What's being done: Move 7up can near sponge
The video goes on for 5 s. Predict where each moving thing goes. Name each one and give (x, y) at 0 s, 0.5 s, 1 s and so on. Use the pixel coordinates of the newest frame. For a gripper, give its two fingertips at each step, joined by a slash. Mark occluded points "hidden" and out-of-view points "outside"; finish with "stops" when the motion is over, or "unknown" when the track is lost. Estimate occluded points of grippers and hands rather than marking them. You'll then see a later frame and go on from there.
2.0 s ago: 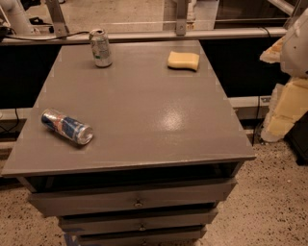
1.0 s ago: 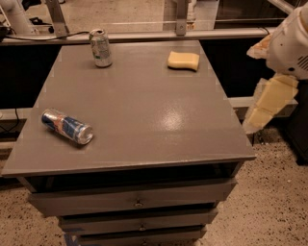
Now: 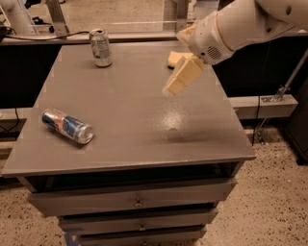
silver-green 7up can: (101, 48) (101, 48) (101, 48) (101, 48) (101, 48) (101, 48) (101, 48) (101, 48) (101, 48) (102, 47) (110, 47)
robot gripper with yellow fingers: (167, 93)/(178, 36) (163, 91)/(176, 35) (148, 81)/(166, 30) (127, 71)/(148, 25) (114, 66)/(134, 24) (107, 64)/(126, 25) (103, 63)/(121, 28) (97, 59)/(114, 32) (94, 49)/(102, 37) (96, 47)/(102, 38) (103, 46)/(108, 37)

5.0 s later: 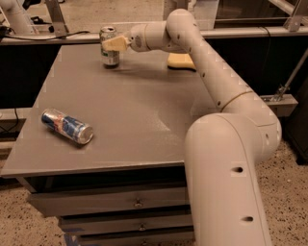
silver-green 7up can: (110, 47) (128, 32) (134, 27) (147, 23) (160, 17) (171, 14) (181, 18) (185, 20) (190, 22) (189, 27) (185, 34)
robot gripper with yellow fingers: (103, 46)/(108, 37) (122, 32)/(127, 25) (128, 28)/(133, 20) (141, 25)/(146, 17) (153, 18)/(158, 11) (163, 16)/(168, 8) (173, 19)/(178, 12) (177, 21)/(182, 13) (182, 22)/(187, 15) (181, 27)/(186, 19) (178, 33)/(183, 26)

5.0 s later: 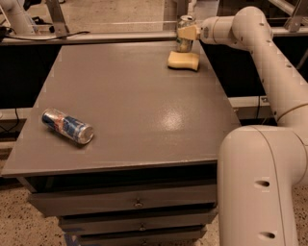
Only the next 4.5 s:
robot gripper with yellow fingers: (178, 33)/(183, 26) (175, 36)/(180, 29) (177, 36)/(182, 28) (177, 36)/(183, 28) (174, 39)/(183, 27) (176, 40)/(188, 28) (188, 38)/(202, 31) (199, 40)/(216, 30) (201, 43)/(219, 28) (202, 46)/(224, 25)

